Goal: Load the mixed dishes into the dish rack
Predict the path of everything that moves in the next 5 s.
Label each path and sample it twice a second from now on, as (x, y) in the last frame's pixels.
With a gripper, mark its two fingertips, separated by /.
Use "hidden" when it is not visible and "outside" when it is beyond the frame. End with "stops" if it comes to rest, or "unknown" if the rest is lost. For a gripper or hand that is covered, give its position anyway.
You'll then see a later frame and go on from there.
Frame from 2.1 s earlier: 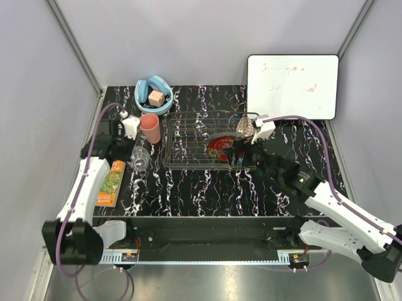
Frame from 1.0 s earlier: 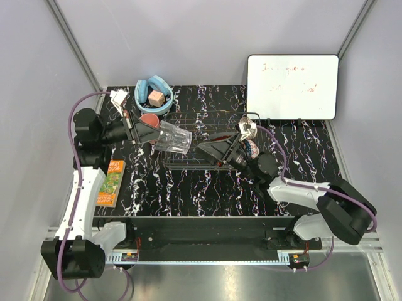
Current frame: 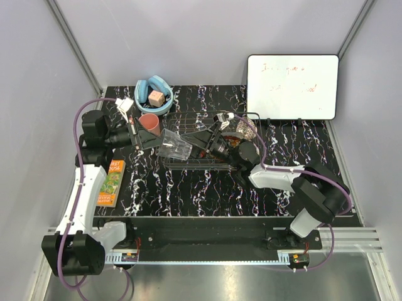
clear drinking glass: (174, 145) (174, 143) (175, 142) (178, 130) (184, 101) (189, 123) (185, 131) (182, 134) stops
left gripper: (162, 143)/(163, 139) (161, 142)/(161, 137) (161, 141)/(159, 136) (155, 139)/(152, 134) (141, 136)/(138, 131) (144, 141)/(139, 136) (145, 143)/(140, 137) (145, 145)/(140, 139) (145, 145)/(140, 139) (144, 143)/(139, 137) (145, 133)/(143, 126)
right gripper: (182, 139)/(188, 135) (181, 140)/(186, 140) (182, 138)/(185, 143) (181, 126)/(185, 131) (178, 100)/(186, 95) (182, 124)/(194, 119) (177, 131)/(190, 127) (175, 133)/(188, 130) (174, 136)/(188, 131) (174, 141)/(189, 133) (176, 134)/(189, 129)

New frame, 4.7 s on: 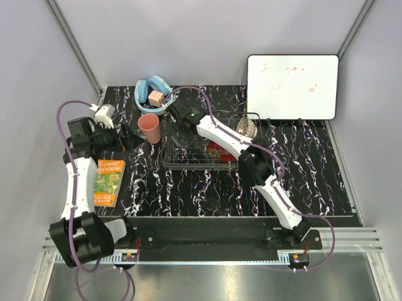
pink plastic cup: (150, 128) (150, 128) (150, 128) (151, 132) (142, 116) (167, 135) (173, 136) (173, 134) (173, 128) (181, 128) (184, 143)
left gripper: (144, 141)/(139, 135) (145, 126)/(146, 120) (143, 127)/(148, 123) (140, 131)/(144, 127) (128, 115)/(131, 111) (150, 131)/(152, 126) (155, 131)/(157, 127) (155, 131)/(157, 127) (150, 132)/(150, 126) (138, 139)/(132, 133) (136, 147)/(129, 140)
right gripper: (175, 143)/(189, 134) (177, 127)/(190, 125) (196, 142)/(201, 133) (201, 149)/(204, 138) (200, 137)/(208, 131) (201, 138)/(208, 134) (197, 142)/(202, 136) (189, 143)/(195, 137) (184, 135)/(190, 130) (185, 135)/(190, 129) (184, 154)/(188, 142)

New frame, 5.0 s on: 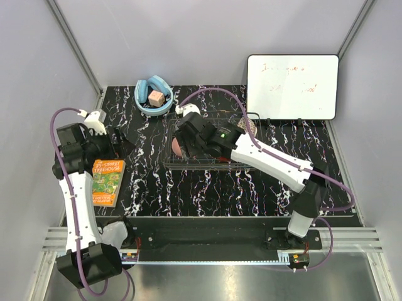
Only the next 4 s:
left gripper: (136, 147)/(129, 140) (136, 151)/(129, 144) (136, 151)/(129, 144) (136, 152)/(129, 145) (136, 153)/(129, 145) (136, 153)/(129, 145) (136, 153)/(129, 145) (142, 156)/(140, 147) (147, 158)/(149, 148)
right gripper: (183, 156)/(188, 143) (178, 154)/(186, 143) (178, 149)/(191, 142) (181, 154)/(195, 144) (177, 155)/(197, 143) (184, 152)/(203, 141) (212, 142)/(223, 135) (232, 149)/(241, 144) (241, 157)/(250, 152)

